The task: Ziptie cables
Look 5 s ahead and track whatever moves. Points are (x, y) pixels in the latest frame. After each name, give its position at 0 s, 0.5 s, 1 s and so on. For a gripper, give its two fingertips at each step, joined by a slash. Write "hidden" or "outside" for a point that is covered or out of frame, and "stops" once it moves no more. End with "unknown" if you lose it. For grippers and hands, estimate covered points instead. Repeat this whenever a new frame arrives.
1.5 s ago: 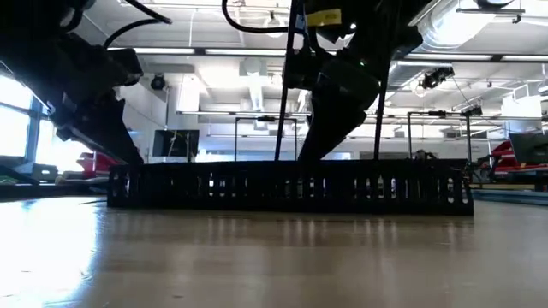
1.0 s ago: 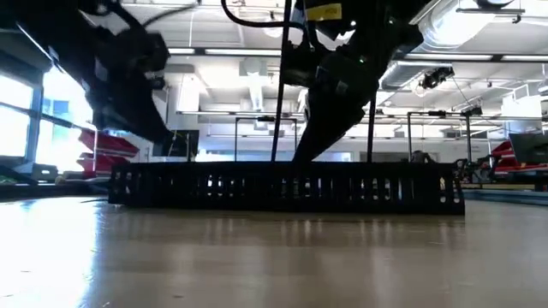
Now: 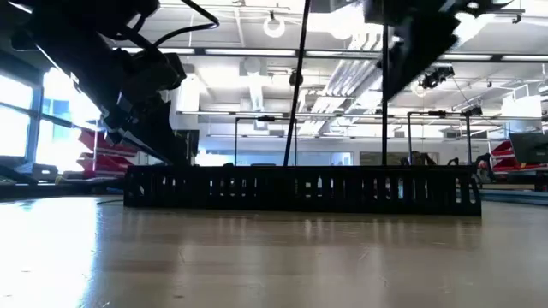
black slotted cable duct with zip ties: (300, 188) (295, 188) (291, 188) (289, 188) (289, 188) (281, 188) (270, 189) (253, 190) (248, 190) (248, 190) (233, 187)
left gripper: (190, 169)/(185, 170) (239, 150)/(233, 153) (288, 131)/(282, 135) (316, 139)/(311, 143) (331, 165)/(326, 167) (332, 169)/(327, 171) (329, 168)/(324, 170) (328, 146)/(323, 152) (322, 109)/(316, 115) (301, 89)/(294, 97) (359, 164)/(353, 169)
right gripper: (383, 99)/(387, 102) (400, 106)/(405, 110) (416, 112)/(422, 118) (391, 131)/(397, 136) (338, 157)/(344, 162) (328, 157)/(334, 162) (329, 151)/(334, 155) (341, 118)/(347, 127) (443, 139)/(450, 159) (415, 139)/(432, 167) (410, 140)/(425, 165)

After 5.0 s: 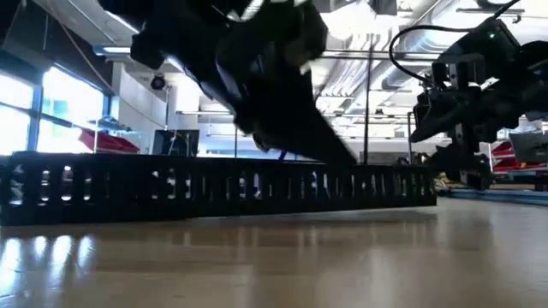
black slotted cable duct with zip ties: (233, 187) (231, 187) (229, 187) (227, 178) (233, 173) (240, 173) (256, 171) (273, 168) (277, 165) (275, 162) (278, 164)
left gripper: (359, 164)/(353, 169) (340, 179)/(334, 181) (321, 195)/(316, 192) (296, 201)/(293, 197) (341, 157)/(336, 158) (367, 141)/(362, 142) (380, 156)/(372, 151) (382, 163)/(374, 156) (375, 151)/(368, 147) (366, 133)/(360, 135) (366, 139)/(359, 140)
right gripper: (410, 140)/(425, 165) (395, 147)/(414, 169) (380, 154)/(402, 173) (362, 146)/(378, 157) (358, 138)/(369, 146) (360, 138)/(369, 146) (361, 136)/(369, 145) (361, 131)/(369, 139) (360, 125)/(367, 133) (357, 122)/(364, 130) (357, 128)/(365, 135)

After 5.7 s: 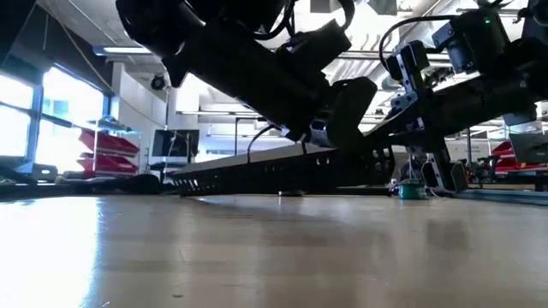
black slotted cable duct with zip ties: (286, 169) (289, 169) (293, 169) (285, 144) (276, 161) (283, 177) (300, 182) (300, 183) (300, 184) (320, 184) (338, 184)
left gripper: (370, 154)/(362, 154) (370, 154)/(362, 154) (368, 155)/(360, 156) (352, 155)/(342, 156) (339, 101)/(333, 106) (266, 91)/(261, 96) (260, 110)/(255, 114) (269, 138)/(263, 142) (277, 166)/(271, 171) (269, 148)/(263, 152) (252, 126)/(247, 130)
right gripper: (358, 139)/(366, 146) (358, 139)/(366, 146) (358, 139)/(366, 147) (350, 87)/(358, 98) (365, 117)/(373, 126) (393, 146)/(401, 157) (431, 166)/(441, 174) (402, 161)/(413, 170) (374, 157)/(384, 165) (399, 158)/(408, 165) (432, 160)/(441, 165)

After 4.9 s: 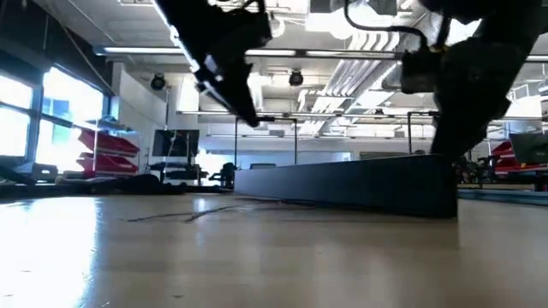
black slotted cable duct with zip ties: (341, 184) (326, 184) (311, 185) (305, 185) (307, 185) (325, 185) (332, 185) (338, 183) (342, 180) (364, 190) (358, 192)
left gripper: (259, 123)/(253, 127) (227, 136)/(221, 140) (196, 149)/(189, 152) (149, 169)/(163, 159) (163, 190)/(180, 166) (193, 181)/(199, 167) (197, 181)/(205, 164) (211, 180)/(217, 164) (233, 178)/(235, 167) (185, 192)/(195, 179) (158, 183)/(166, 176)
right gripper: (430, 161)/(438, 165) (442, 158)/(451, 163) (455, 155)/(463, 160) (450, 152)/(457, 157) (448, 151)/(455, 156) (446, 151)/(453, 156) (443, 150)/(450, 154) (442, 150)/(449, 153) (443, 150)/(450, 153) (438, 123)/(444, 127) (489, 118)/(495, 121)

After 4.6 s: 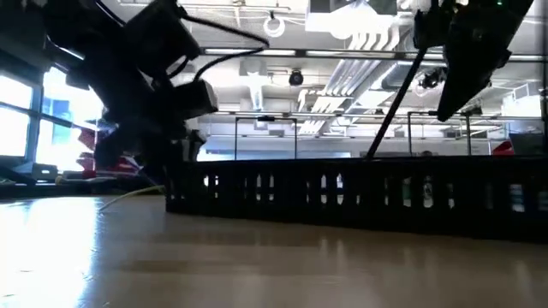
black slotted cable duct with zip ties: (368, 192) (355, 192) (357, 192) (373, 192) (372, 192) (365, 192) (365, 192) (360, 192) (356, 191) (351, 191) (348, 191)
left gripper: (176, 195)/(187, 181) (153, 179)/(161, 174) (128, 203)/(139, 195) (150, 209)/(160, 197) (143, 210)/(152, 203) (152, 210)/(161, 198) (152, 210)/(161, 199) (133, 210)/(142, 204) (144, 211)/(155, 199) (118, 198)/(127, 191) (129, 164)/(136, 159)
right gripper: (437, 117)/(443, 121) (502, 119)/(508, 121) outside outside outside outside outside outside (538, 187)/(545, 190) (533, 169)/(541, 173) (525, 147)/(535, 152)

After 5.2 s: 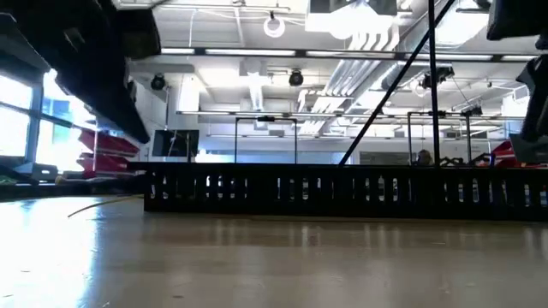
black slotted cable duct with zip ties: (348, 191) (342, 192) (300, 195) (210, 193) (225, 192) (231, 191) (248, 190) (277, 189) (303, 188) (309, 188) (316, 188)
left gripper: (144, 145)/(150, 139) (156, 201)/(165, 197) (182, 178)/(188, 175) (277, 160)/(283, 157) outside outside (68, 222)/(81, 214) (89, 204)/(98, 197) (119, 182)/(126, 177) (136, 191)/(143, 187) (152, 201)/(160, 197)
right gripper: (521, 137)/(533, 142) (500, 120)/(512, 128) (435, 144)/(444, 150) (271, 122)/(279, 161) (309, 136)/(325, 147) (361, 134)/(371, 136) (397, 158)/(403, 162) (435, 185)/(442, 187) (474, 195)/(480, 195) (461, 192)/(467, 193) (448, 190)/(454, 192)

